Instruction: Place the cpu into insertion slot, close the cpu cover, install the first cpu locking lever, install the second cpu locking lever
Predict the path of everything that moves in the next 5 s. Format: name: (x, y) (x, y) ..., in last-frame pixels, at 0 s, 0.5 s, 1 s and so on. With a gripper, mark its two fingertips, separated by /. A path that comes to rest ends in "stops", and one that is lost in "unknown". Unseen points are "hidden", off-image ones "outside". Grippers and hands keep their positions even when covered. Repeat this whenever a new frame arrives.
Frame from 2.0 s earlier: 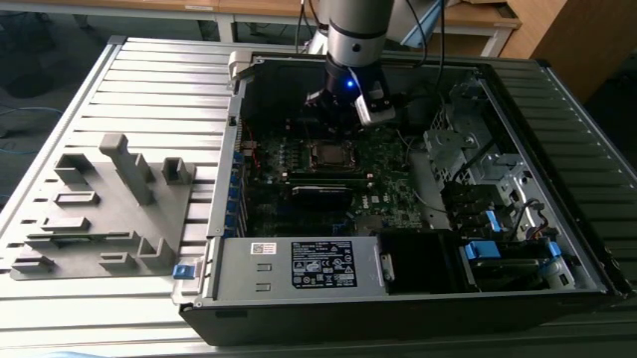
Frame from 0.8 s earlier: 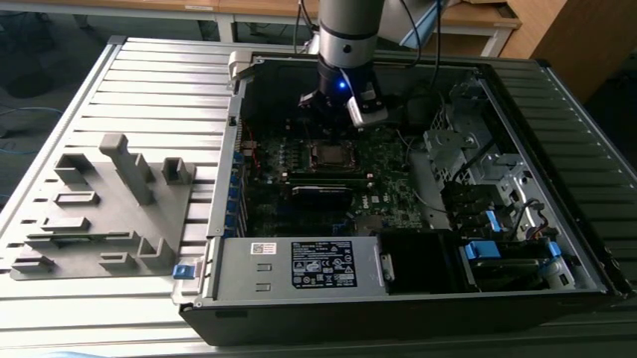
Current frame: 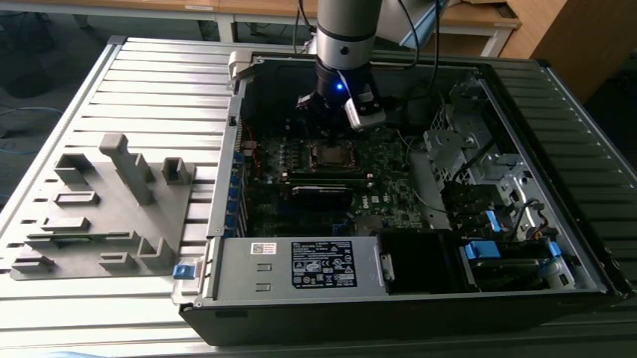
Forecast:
gripper: (335, 141)/(335, 141) (334, 141)/(334, 141) (334, 141)/(334, 141) (334, 141)/(334, 141) (334, 141)/(334, 141) (333, 142)/(333, 142) (333, 143)/(332, 143) (330, 143)/(330, 143) (327, 144)/(327, 144) stops

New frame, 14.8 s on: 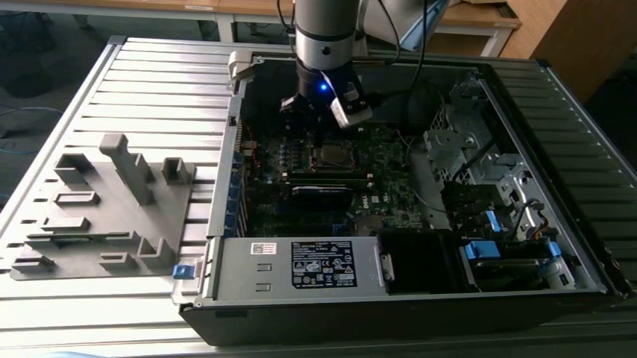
gripper: (322, 141)/(321, 141) (332, 141)/(332, 141) stops

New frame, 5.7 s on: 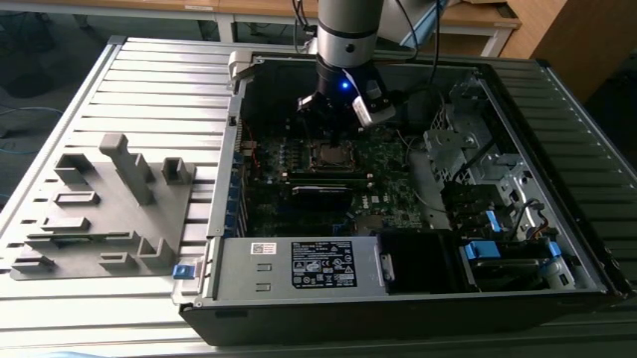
gripper: (336, 141)/(336, 141) (336, 141)/(336, 141) (335, 141)/(334, 141) (330, 141)/(329, 141) (322, 141)/(322, 141) (315, 141)/(315, 141) (313, 141)/(313, 141) (313, 139)/(313, 139) stops

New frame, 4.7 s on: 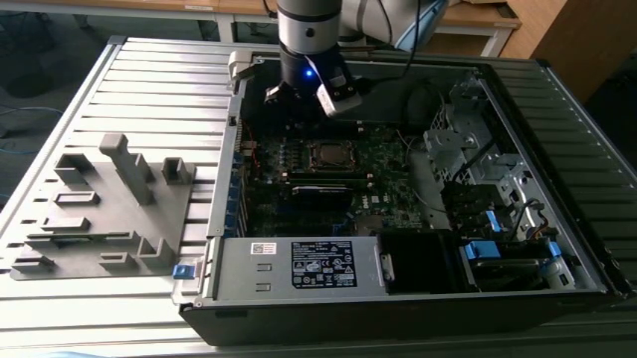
gripper: (312, 135)/(311, 135) (311, 135)/(310, 135) (310, 135)/(310, 135) (310, 133)/(310, 133) (310, 130)/(309, 130) (307, 130)/(307, 130) (305, 131)/(305, 131) (305, 130)/(304, 130) (304, 130)/(303, 130) stops

